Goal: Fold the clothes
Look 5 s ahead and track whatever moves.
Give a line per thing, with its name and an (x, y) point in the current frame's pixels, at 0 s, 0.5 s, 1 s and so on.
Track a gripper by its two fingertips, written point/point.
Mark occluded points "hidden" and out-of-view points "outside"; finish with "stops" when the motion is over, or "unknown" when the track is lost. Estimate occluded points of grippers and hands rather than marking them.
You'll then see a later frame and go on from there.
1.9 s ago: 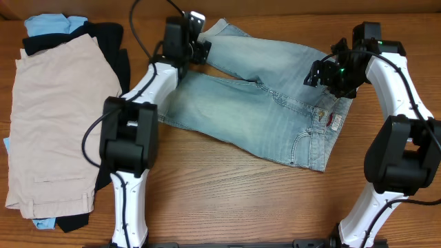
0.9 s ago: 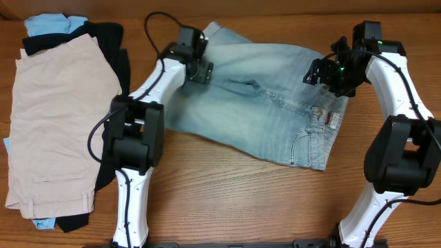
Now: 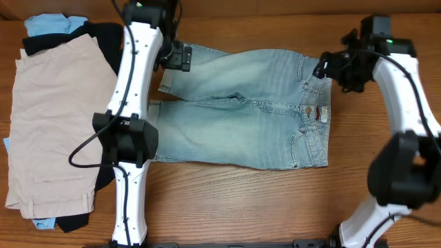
light blue denim shorts: (243, 110) (243, 110) (243, 110) (243, 110) (243, 110) (245, 110) (245, 110) (245, 110) (247, 98) (249, 96) (253, 91)
robot's left gripper: (148, 69)/(182, 70) (134, 78)/(172, 73) (140, 150)/(166, 130) (151, 175)/(171, 153) (152, 166)/(163, 149) (158, 152)/(158, 152) (158, 150)/(158, 150) (157, 150)/(158, 149) (155, 125)/(155, 125) (147, 112)/(147, 111) (154, 69)/(154, 69)
robot's right gripper: (315, 73)/(341, 83) (317, 93)/(351, 110) (313, 100)/(344, 120) (305, 108)/(334, 129) (306, 109)/(332, 128) (306, 130)/(328, 146) (301, 155)/(315, 169) (307, 163)/(309, 165) (315, 152)/(316, 152) (330, 141)/(330, 141) (331, 111)/(331, 111)

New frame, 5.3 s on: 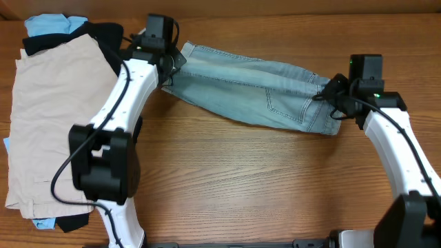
light blue denim shorts: (255, 89) (253, 86) (252, 84) (252, 84) (252, 84) (252, 84) (254, 85) (264, 87) (274, 90) (282, 93) (282, 94)
robot's left gripper: (168, 65)/(168, 65) (157, 51)/(179, 31) (158, 57)/(188, 48) (167, 58)/(193, 64) (162, 58)/(189, 65) (166, 64)/(192, 71) (166, 68)/(192, 75) (164, 74)/(190, 80) (163, 61)/(189, 67) (182, 51)/(201, 56) (209, 69)/(216, 71)
robot's right gripper: (333, 92)/(333, 92) (325, 64)/(345, 80) (323, 71)/(351, 86) (313, 80)/(338, 88) (316, 82)/(340, 90) (326, 92)/(345, 102) (322, 101)/(341, 110) (313, 96)/(326, 102) (335, 107)/(336, 108) (354, 103)/(355, 104) (354, 104)/(355, 104)

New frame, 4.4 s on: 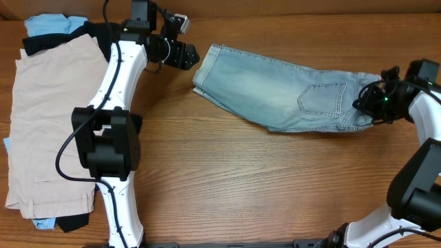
light blue denim shorts: (283, 92) (282, 93) (280, 93) (268, 87) (256, 82) (246, 83) (254, 81) (269, 80) (255, 80) (242, 86) (242, 86)
robot's left gripper: (180, 53)/(199, 58) (207, 64)/(214, 67) (207, 82)/(209, 82) (212, 90)/(212, 90) (212, 90)/(212, 90) (207, 92)/(213, 91) (195, 78)/(202, 77) (196, 78)/(203, 77) (187, 77)/(200, 76) (155, 73)/(175, 67) (148, 71)/(168, 65)
robot's right gripper: (355, 104)/(356, 105) (354, 104)/(355, 104) (353, 103)/(354, 103) (341, 73)/(342, 73) (264, 54)/(265, 54) (244, 66)/(245, 66) (297, 60)/(298, 60) (323, 54)/(324, 54) (268, 55)/(269, 55) (206, 88)/(232, 74) (233, 80)/(248, 74)

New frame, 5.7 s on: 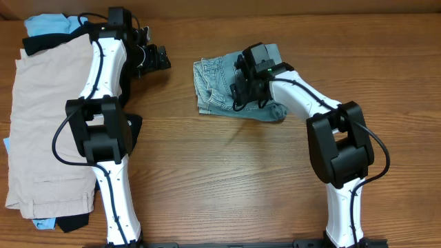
light blue denim shorts: (241, 85) (321, 68) (360, 62) (365, 63) (365, 62) (372, 56) (381, 49) stops
robot's left gripper: (148, 71)/(170, 64) (148, 69)/(171, 63) (152, 69)/(174, 63) (157, 67)/(180, 61) (159, 67)/(182, 62) (158, 67)/(181, 62) (158, 65)/(181, 60) (157, 67)/(182, 61) stops
robot's right gripper: (237, 96)/(258, 90) (314, 65)/(340, 69) (360, 51)/(387, 62) (338, 71)/(364, 85) (334, 82)/(348, 87) (355, 81)/(366, 86) (369, 70)/(381, 77) (361, 70)/(386, 84) (371, 50)/(401, 67) (374, 48)/(410, 53) (357, 48)/(398, 53)

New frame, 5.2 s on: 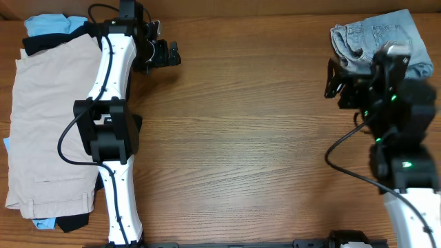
robot's left gripper: (154, 65)/(180, 60) (154, 65)/(180, 60) (154, 65)/(180, 60) (153, 65)/(180, 60) (153, 65)/(180, 60) (153, 68)/(180, 62) (152, 69)/(179, 64) (115, 30)/(154, 34) (113, 99)/(152, 103) (118, 134)/(156, 137) (116, 145)/(153, 147)
robot's right gripper: (331, 62)/(371, 64) (322, 112)/(360, 111) (318, 132)/(354, 130) (319, 139)/(355, 139) stops

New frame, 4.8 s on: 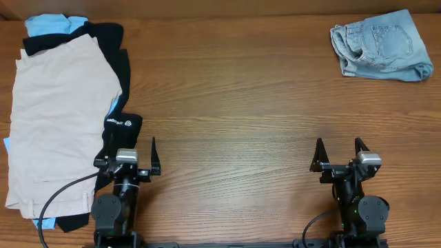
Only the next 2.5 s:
robot's left gripper: (114, 139)/(153, 141) (115, 148)/(153, 149) stops

